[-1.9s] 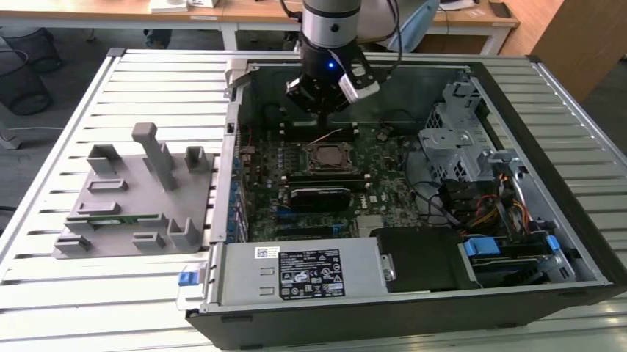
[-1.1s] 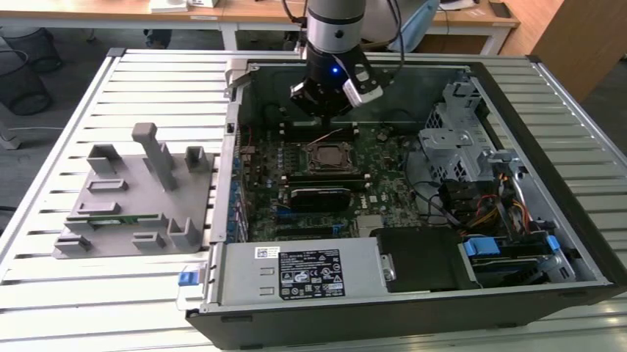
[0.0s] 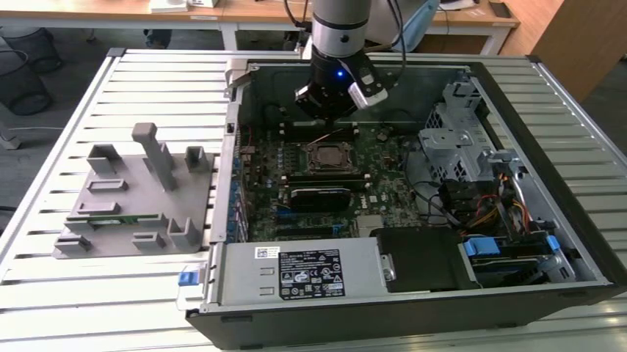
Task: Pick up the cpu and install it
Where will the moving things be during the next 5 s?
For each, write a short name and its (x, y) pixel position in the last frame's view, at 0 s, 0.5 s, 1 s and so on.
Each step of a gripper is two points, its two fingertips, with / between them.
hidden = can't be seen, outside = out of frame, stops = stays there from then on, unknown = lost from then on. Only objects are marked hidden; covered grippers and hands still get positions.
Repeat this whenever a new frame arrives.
gripper: (327, 134)/(327, 134) (328, 134)/(328, 134) (329, 134)/(329, 135) (331, 135)/(330, 135) (332, 136)/(332, 136) (334, 137)/(334, 137) (335, 139)/(335, 139) (336, 141)/(335, 141) stops

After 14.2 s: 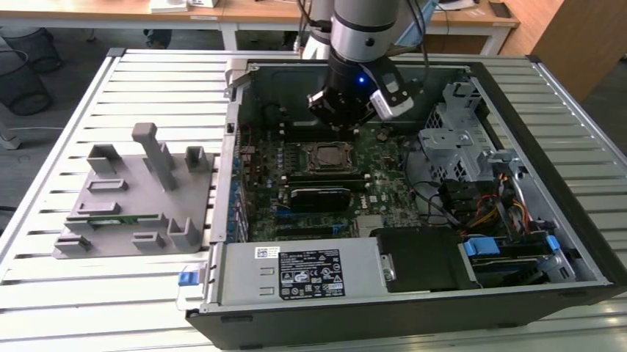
gripper: (341, 141)/(340, 141) (341, 147)/(341, 147) (341, 151)/(341, 151) (340, 155)/(340, 155) (337, 156)/(337, 156) (334, 157)/(333, 157) (333, 161)/(333, 161) (331, 163)/(331, 163) (327, 163)/(327, 164) (325, 165)/(325, 165) (324, 167)/(324, 167)

